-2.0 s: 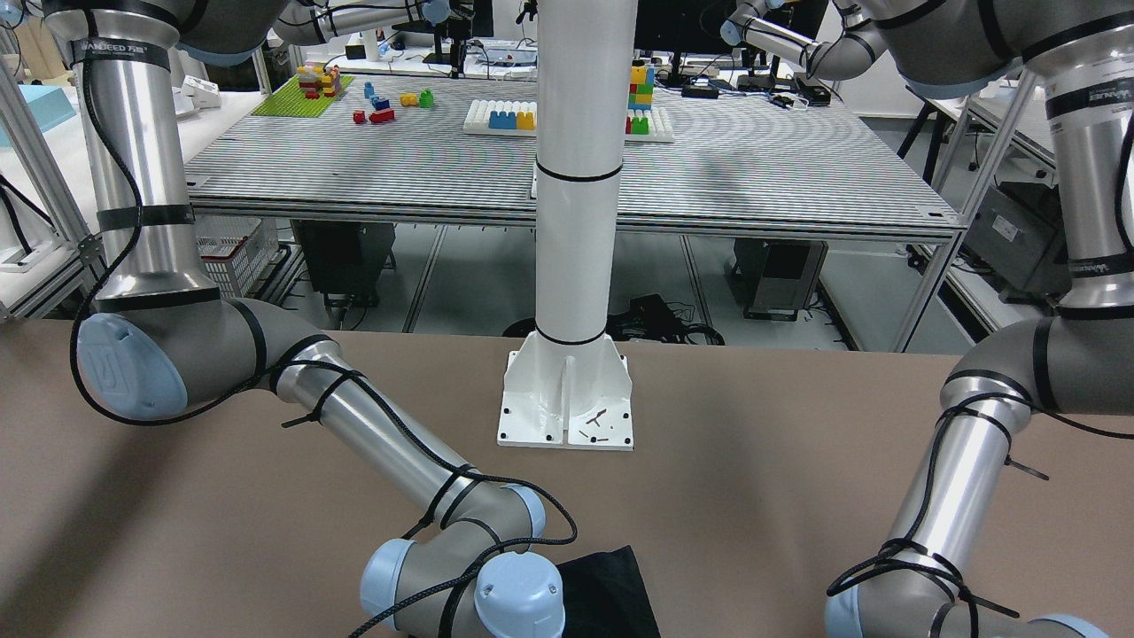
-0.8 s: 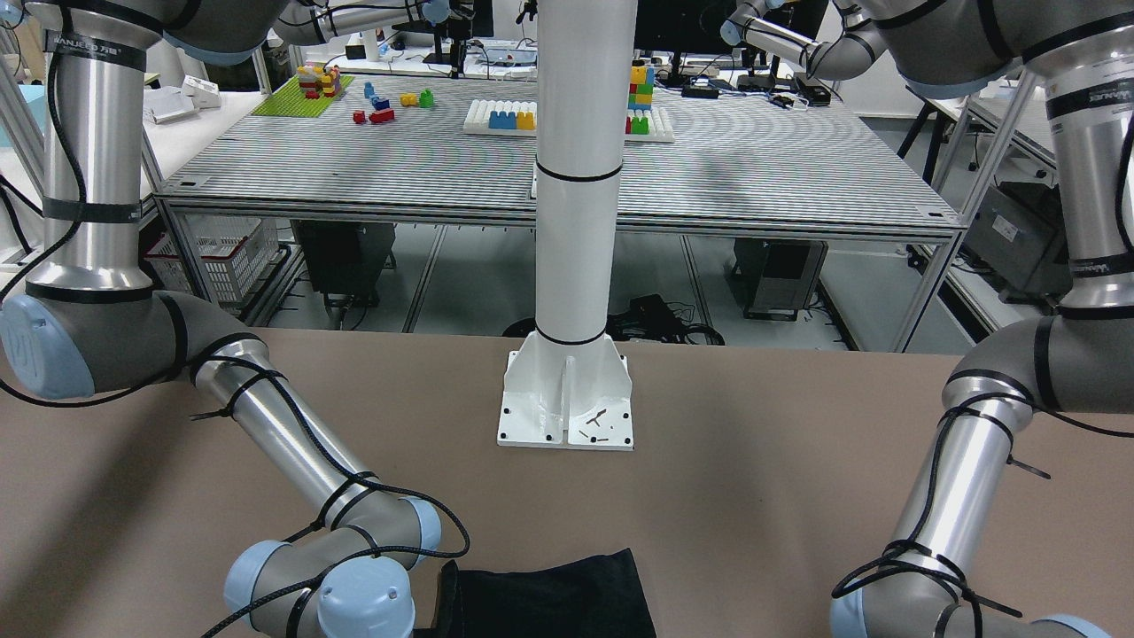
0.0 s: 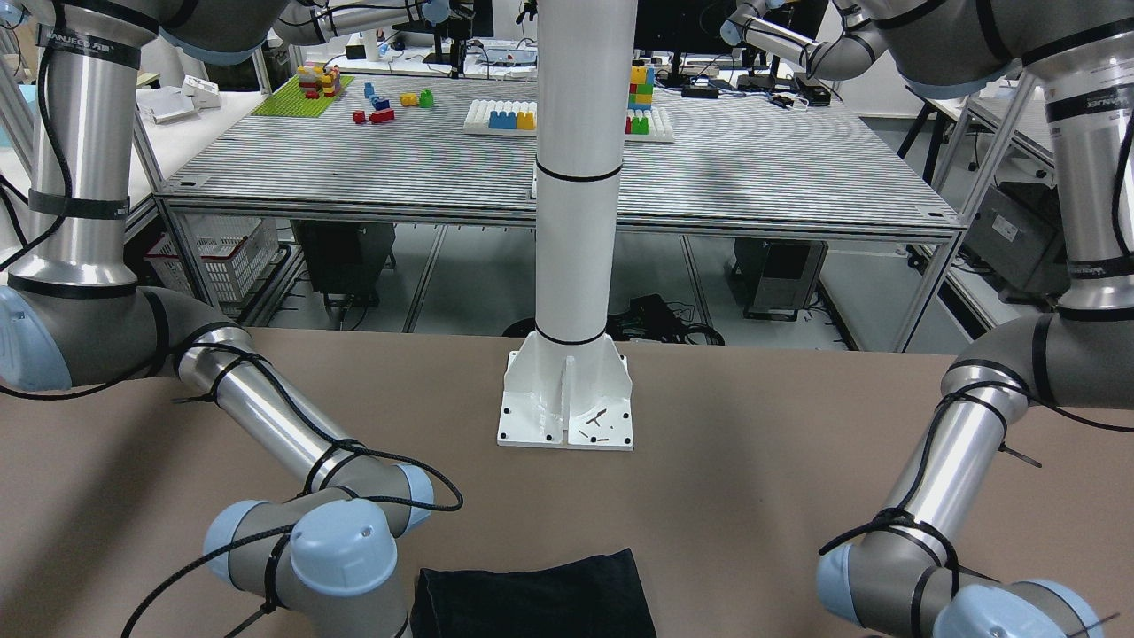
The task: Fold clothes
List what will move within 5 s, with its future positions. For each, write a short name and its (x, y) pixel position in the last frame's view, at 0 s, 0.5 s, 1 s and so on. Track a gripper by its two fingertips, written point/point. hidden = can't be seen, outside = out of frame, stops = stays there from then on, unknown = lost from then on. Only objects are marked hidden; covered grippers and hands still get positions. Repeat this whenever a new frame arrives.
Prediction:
left gripper: outside outside (393, 629)/(441, 631) (393, 629)/(442, 631) (395, 629)/(444, 631) (393, 629)/(444, 631) (392, 628)/(444, 630) (398, 621)/(450, 626) (400, 614)/(453, 621) (407, 614)/(450, 620) (432, 628)/(445, 630)
right gripper: outside outside (645, 572)/(684, 562) (626, 565)/(660, 561) (614, 571)/(645, 568) (613, 580)/(635, 577) (613, 586)/(625, 584) (614, 578)/(624, 578) stops

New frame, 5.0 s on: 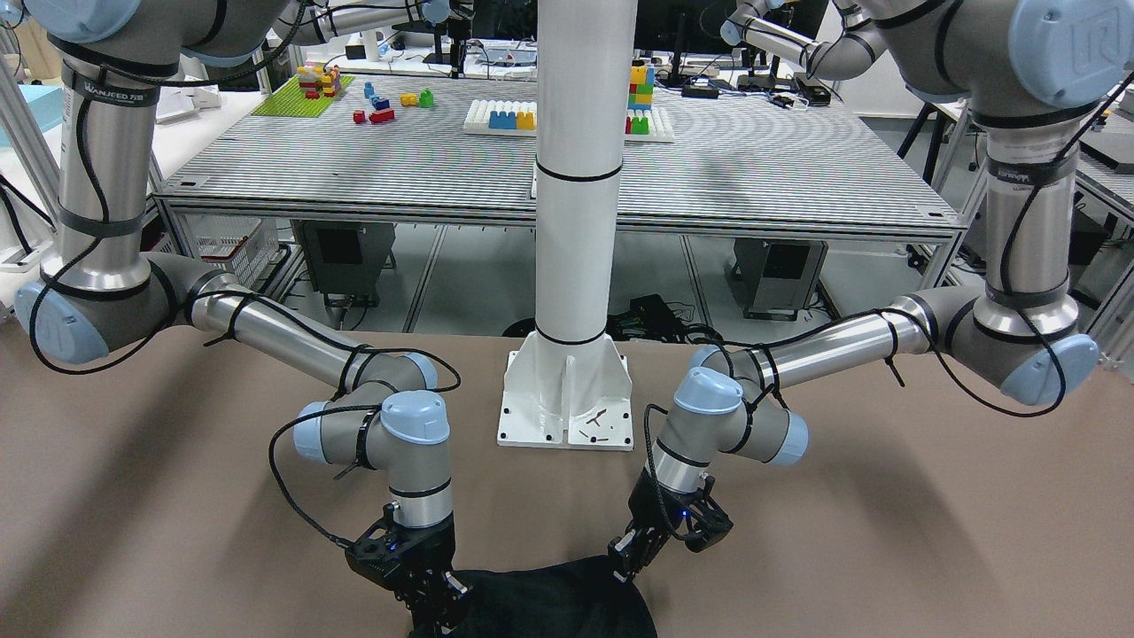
black garment: (537, 604) (537, 602) (538, 571) (540, 539) (539, 556) (538, 592) (540, 617) (547, 623) (554, 627) stops
left gripper: (434, 629)/(445, 631) (434, 621)/(443, 621) (435, 546)/(443, 546) (436, 472)/(443, 472) (435, 503)/(443, 502) (435, 577)/(443, 576) (434, 626)/(453, 625) (435, 633)/(480, 632) (436, 636)/(500, 636) outside outside
right gripper: (618, 578)/(626, 578) (617, 572)/(624, 572) (626, 510)/(634, 510) (635, 447)/(644, 448) (647, 492)/(656, 494) (660, 582)/(670, 582) (668, 636)/(679, 636) outside outside outside outside

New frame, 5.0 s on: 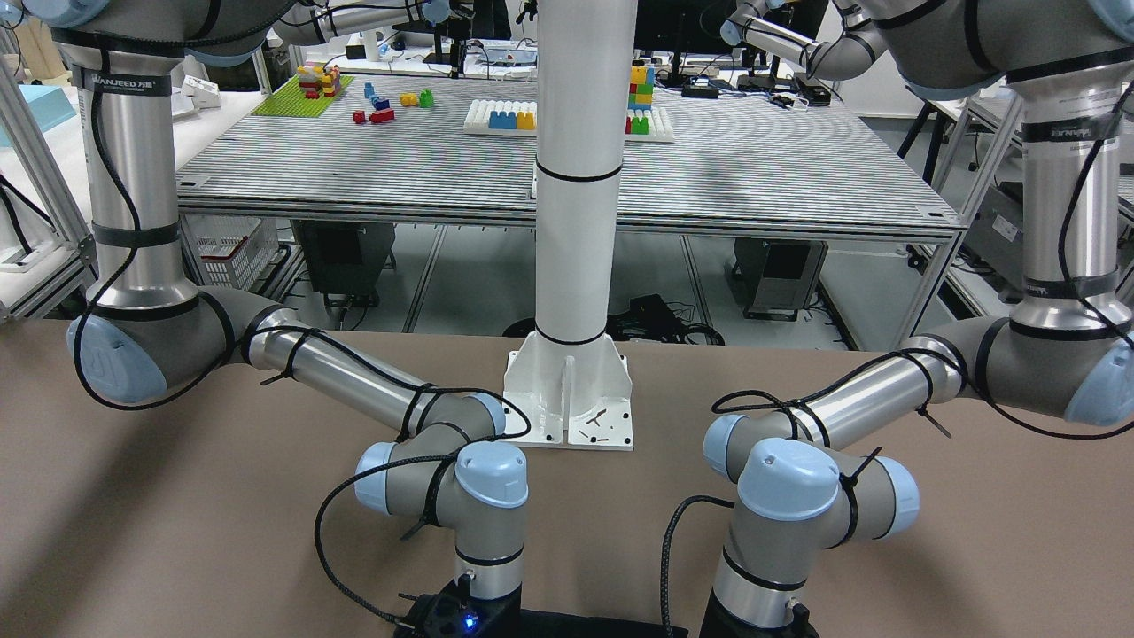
black garment: (560, 627) (558, 627) (557, 626) (549, 625) (540, 625) (537, 629) stops

